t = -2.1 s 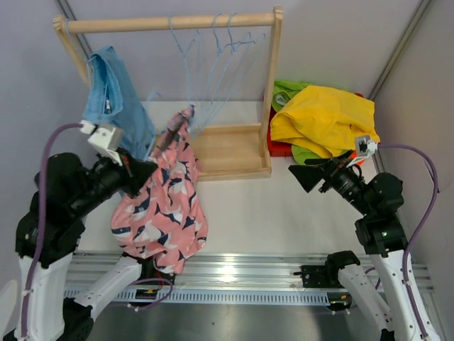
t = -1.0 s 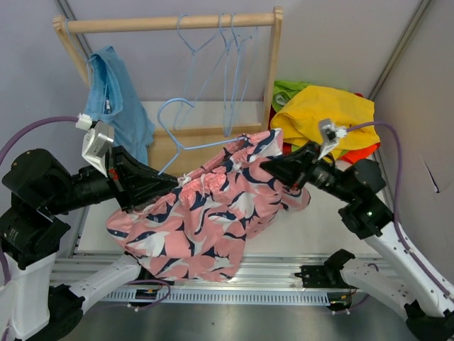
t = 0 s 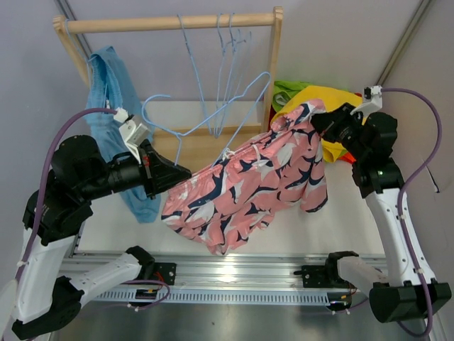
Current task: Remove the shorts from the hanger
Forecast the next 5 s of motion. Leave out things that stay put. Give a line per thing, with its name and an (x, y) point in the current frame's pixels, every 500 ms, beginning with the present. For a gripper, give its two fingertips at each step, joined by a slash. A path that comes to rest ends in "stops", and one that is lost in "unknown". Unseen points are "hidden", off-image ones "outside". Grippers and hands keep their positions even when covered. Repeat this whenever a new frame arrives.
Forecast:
pink patterned shorts: (252, 181) (251, 196) (273, 188) (332, 95) (317, 130) (313, 148) (311, 153) (308, 160) (306, 165) (305, 168) (302, 179)
light blue wire hanger: (206, 134) (185, 122) (150, 107) (147, 125) (152, 103) (160, 60) (166, 64) (167, 71) (169, 75) (167, 76) (172, 76)
robot's left gripper: (190, 174)/(190, 174) (179, 151)/(179, 151) (155, 135)/(155, 135) (149, 157)/(149, 157) (158, 123)/(158, 123) (166, 70)/(166, 70) (173, 75)/(173, 75) (168, 88)/(176, 88) (121, 83)/(152, 79) (84, 107)/(117, 97) (79, 101)/(105, 90)
robot's right gripper: (313, 116)/(313, 116) (288, 154)/(288, 154) (283, 128)/(283, 128) (386, 6)/(386, 6) (312, 103)/(333, 114) (298, 149)/(317, 160) (301, 161)/(319, 171) (300, 165)/(319, 175) (300, 169)/(319, 179) (300, 171)/(319, 181) (300, 174)/(319, 182)

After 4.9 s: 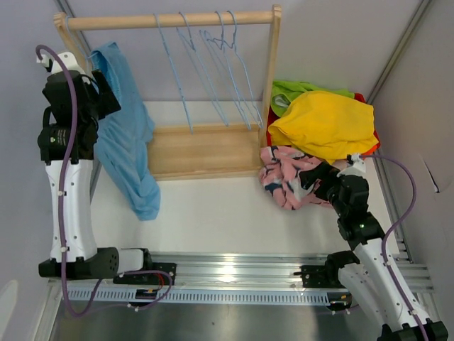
light blue shorts: (123, 129) (123, 129) (125, 129) (140, 138) (158, 175) (195, 212) (208, 220) (190, 209) (188, 206) (197, 204) (229, 188)
light blue wire hanger: (175, 75) (165, 77) (178, 77) (174, 75) (178, 74) (190, 71) (174, 71) (168, 74) (178, 74) (172, 73) (184, 75)
light blue wire hanger: (99, 74) (98, 74) (97, 74) (117, 81) (155, 133) (195, 176) (196, 175) (197, 163) (199, 162) (200, 159) (200, 150)
robot's left gripper: (80, 108)/(108, 97) (93, 90)/(105, 85) (104, 87)/(104, 87) (124, 72)/(124, 72) (142, 150)/(142, 150) (171, 198)/(171, 198) (169, 187)/(169, 187) (172, 178)/(172, 178) (173, 176)/(173, 176) (174, 173)/(174, 173) (178, 173)/(178, 173)
robot's right gripper: (301, 173)/(320, 181) (298, 178)/(318, 186) (298, 178)/(318, 186) (299, 173)/(319, 180) (294, 166)/(312, 166) (289, 159)/(303, 146) (278, 165)/(292, 153) (283, 163)/(298, 148) (252, 169)/(262, 156) (270, 162)/(270, 162) (321, 124)/(321, 124)

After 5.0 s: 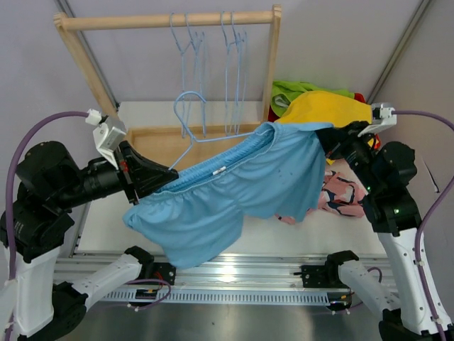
light blue shorts: (228, 188) (233, 184) (237, 193) (246, 200) (334, 99) (330, 126) (329, 123) stops
light blue wire hanger: (200, 151) (201, 141) (185, 104) (136, 91) (138, 127) (137, 114) (146, 71) (157, 61) (157, 64) (150, 69) (142, 68)
robot's left gripper: (177, 174)/(177, 174) (180, 170)/(180, 170) (169, 148)/(169, 148) (140, 128)/(140, 128) (138, 158)/(138, 158) (136, 139)/(136, 139) (147, 84)/(147, 84) (160, 66)/(160, 66) (157, 73)/(168, 71) (136, 94)/(164, 90) (139, 151)/(167, 156)
robot's right gripper: (319, 126)/(319, 126) (324, 125)/(324, 125) (303, 150)/(303, 150) (267, 136)/(267, 136) (374, 3)/(374, 3) (315, 103)/(337, 112) (303, 136)/(326, 146) (302, 159)/(323, 169) (302, 161)/(323, 170) (305, 161)/(327, 170) (314, 151)/(335, 152)

